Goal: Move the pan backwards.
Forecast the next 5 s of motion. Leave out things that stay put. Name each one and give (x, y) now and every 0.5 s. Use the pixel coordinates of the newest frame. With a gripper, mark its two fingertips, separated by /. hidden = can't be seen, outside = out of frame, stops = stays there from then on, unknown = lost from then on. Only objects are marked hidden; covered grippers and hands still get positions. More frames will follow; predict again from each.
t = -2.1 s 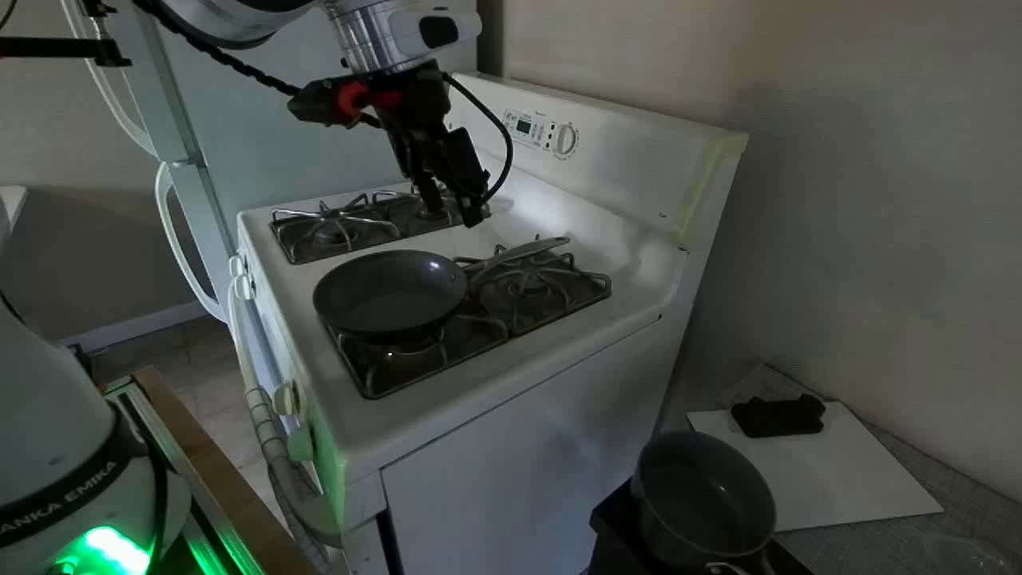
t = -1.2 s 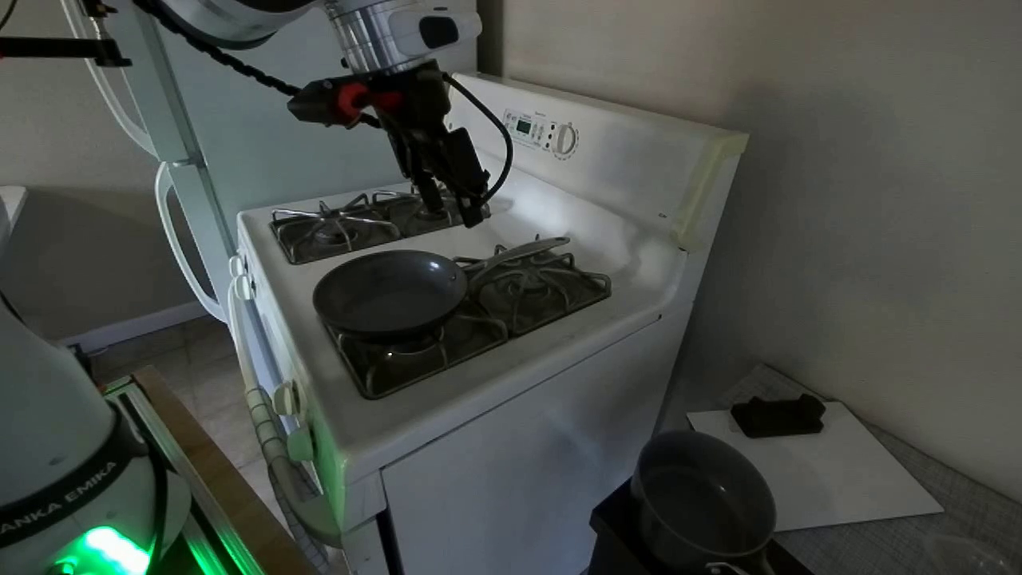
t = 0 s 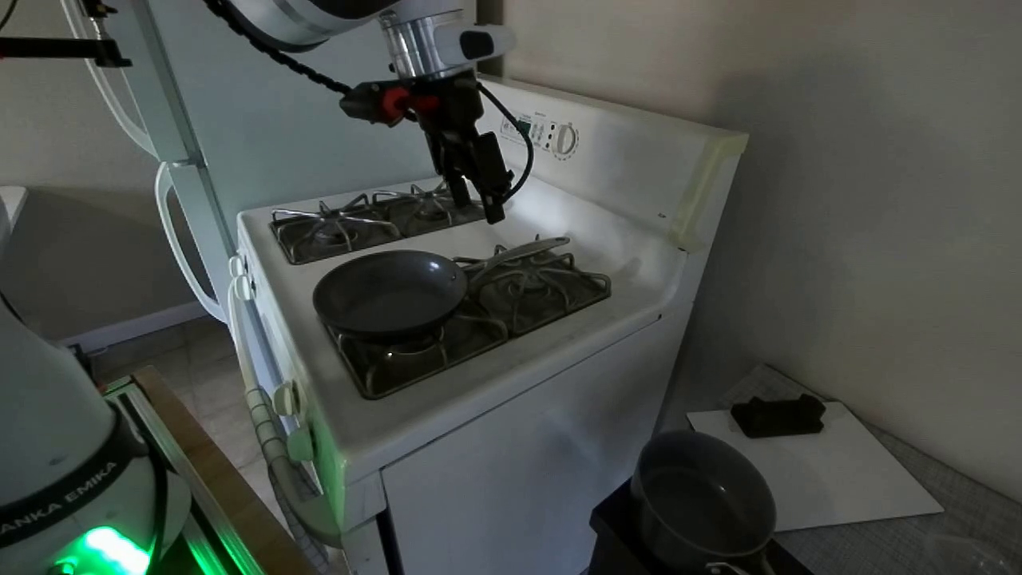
gray frying pan: (404, 291) (404, 291) (404, 291) (404, 291) (404, 291) (404, 291) (403, 291) (402, 291) (404, 290) (416, 282) (428, 278)
gripper: (498, 220)/(466, 208) (499, 241)/(472, 221) (514, 255)/(491, 231) (512, 266)/(491, 243) (505, 271)/(492, 256) (504, 272)/(489, 254) (502, 274)/(485, 251) (494, 276)/(489, 268) (498, 273)/(494, 268) (510, 270)/(506, 264) (516, 265)/(513, 260)

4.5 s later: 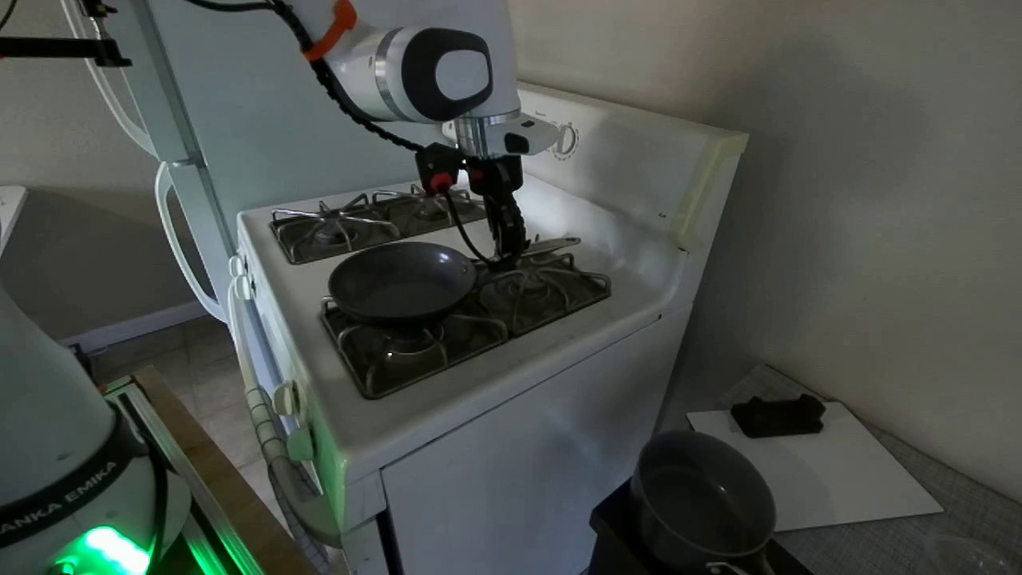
gray frying pan: (417, 281) (429, 278) (442, 275) (455, 273) (466, 271) (474, 269) (483, 266) (493, 263) (503, 260) (503, 259) (511, 254)
gripper: (510, 269)/(507, 264) (517, 265)/(514, 260) (533, 266)/(530, 260) (547, 266)/(545, 261) (558, 271)/(557, 265) (564, 267)/(563, 261) (572, 276)/(572, 270) (574, 274)/(576, 268) (585, 270)/(588, 264) (579, 278)/(583, 272) (584, 268)/(588, 262)

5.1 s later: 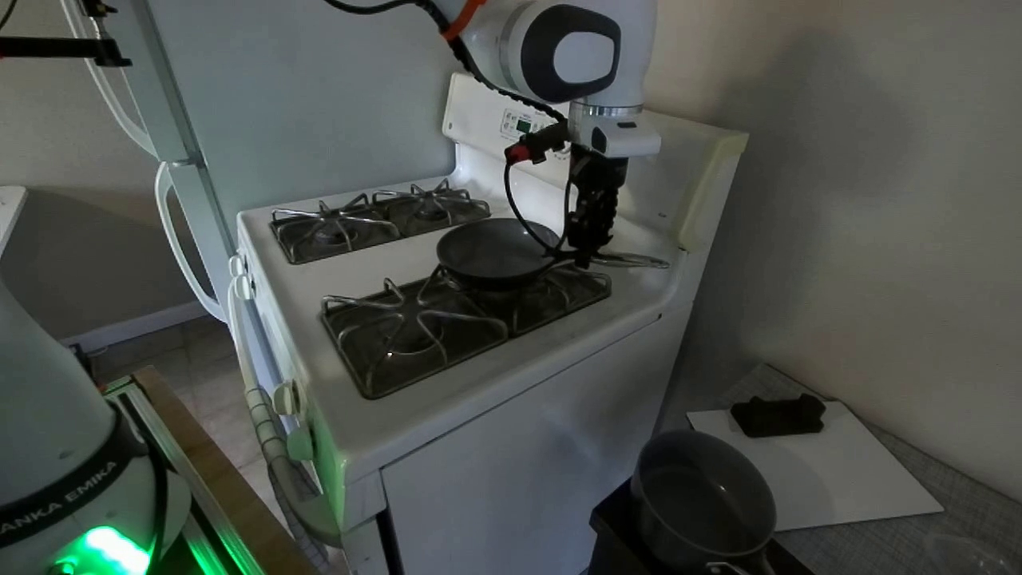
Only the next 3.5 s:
gripper: (585, 267)/(589, 262) (594, 275)/(598, 269) (601, 275)/(605, 269) (603, 275)/(609, 268) (602, 267)/(621, 246) (605, 240)/(617, 216) (573, 218)/(565, 196) (549, 202)/(521, 186)

